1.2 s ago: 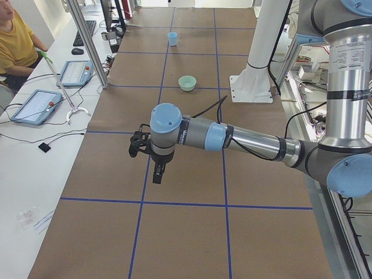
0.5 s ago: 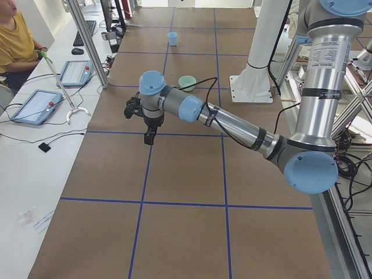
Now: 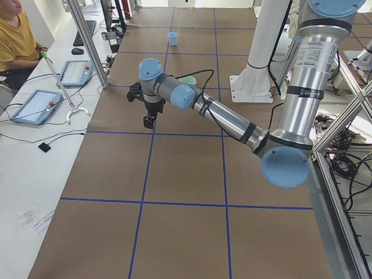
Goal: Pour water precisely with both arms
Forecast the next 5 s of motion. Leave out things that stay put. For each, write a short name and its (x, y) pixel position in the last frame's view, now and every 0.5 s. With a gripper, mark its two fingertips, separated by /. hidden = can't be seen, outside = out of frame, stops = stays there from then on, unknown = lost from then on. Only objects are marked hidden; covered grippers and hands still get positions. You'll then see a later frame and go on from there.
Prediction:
pale green bowl: (187, 83) (187, 83) (187, 83) (187, 83) (187, 83) (187, 83) (185, 85) (182, 88) (178, 91) (176, 106) (176, 127)
robot's left gripper: (152, 126)/(161, 112) (164, 108)/(170, 96) (178, 97)/(182, 87) (187, 92)/(189, 82) (187, 92)/(188, 84) (186, 93)/(187, 88) (186, 88)/(186, 87) (183, 82)/(183, 82) (176, 96)/(177, 96) (171, 120)/(171, 119) (171, 141)/(171, 140)

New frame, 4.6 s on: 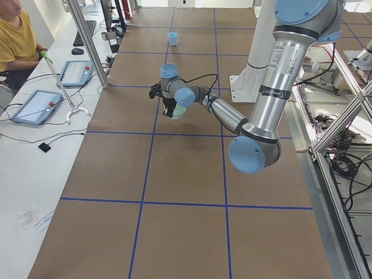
pale green bowl: (176, 110) (176, 132) (176, 147) (176, 151) hidden hidden hidden hidden hidden (176, 152) (176, 152)
robot's left gripper: (170, 126)/(170, 125) (171, 144)/(171, 144) (170, 155)/(170, 154) (167, 158)/(170, 154) (152, 164)/(162, 151) (145, 183)/(153, 166) (150, 199)/(156, 180) (153, 211)/(162, 191) (165, 222)/(173, 201) stops

